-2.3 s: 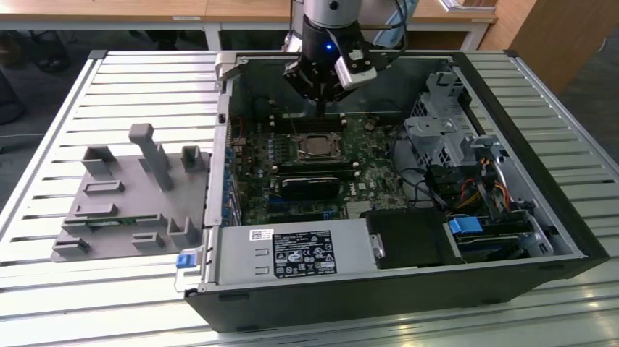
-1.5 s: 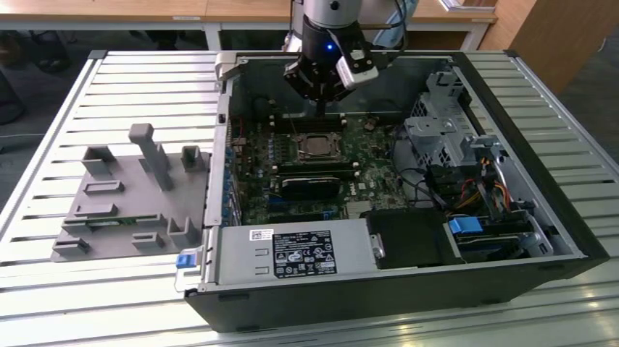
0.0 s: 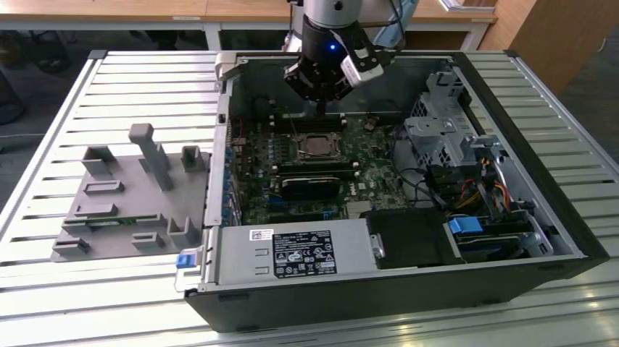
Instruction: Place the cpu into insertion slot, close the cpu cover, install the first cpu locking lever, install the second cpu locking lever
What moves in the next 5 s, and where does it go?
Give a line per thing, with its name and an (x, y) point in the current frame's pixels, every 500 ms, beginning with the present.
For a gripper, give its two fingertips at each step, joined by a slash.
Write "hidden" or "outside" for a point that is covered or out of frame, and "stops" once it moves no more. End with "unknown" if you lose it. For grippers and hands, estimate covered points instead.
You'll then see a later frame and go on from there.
gripper: (318, 122)/(318, 122) (318, 122)/(318, 122) (317, 123)/(317, 123) (314, 123)/(314, 123) (311, 123)/(311, 123) (310, 123)/(309, 123) (307, 124)/(307, 124) (304, 124)/(304, 124) (299, 124)/(299, 124) (295, 124)/(295, 124) (293, 124)/(292, 124)

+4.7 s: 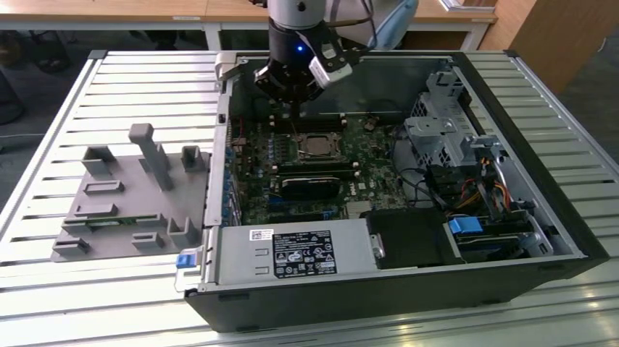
gripper: (294, 124)/(294, 124) (291, 124)/(291, 124) (285, 125)/(285, 125) (283, 124)/(283, 124) (283, 124)/(282, 124) (282, 122)/(282, 122) (281, 122)/(281, 122) (281, 122)/(281, 122) (283, 122)/(283, 122) (289, 121)/(289, 121) (300, 121)/(299, 121)

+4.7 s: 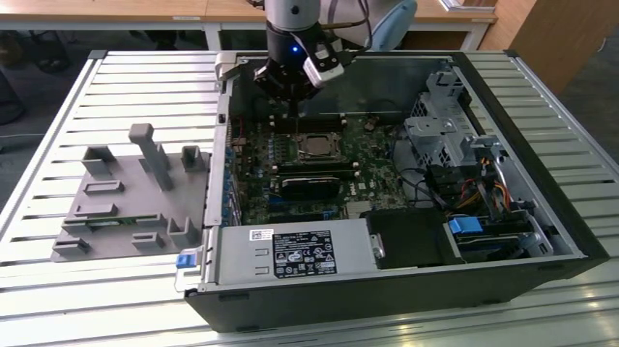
metal CPU locking lever: (297, 125) (305, 124) (309, 125) (309, 126) (310, 126) (310, 127) (310, 127) stops
gripper: (293, 121)/(293, 121) (304, 121)/(304, 121) (312, 121)/(312, 121) (312, 123)/(312, 123) (313, 124)/(312, 124) (313, 125)/(313, 125) (314, 125)/(314, 125) (316, 126)/(315, 126) (318, 128)/(318, 128) stops

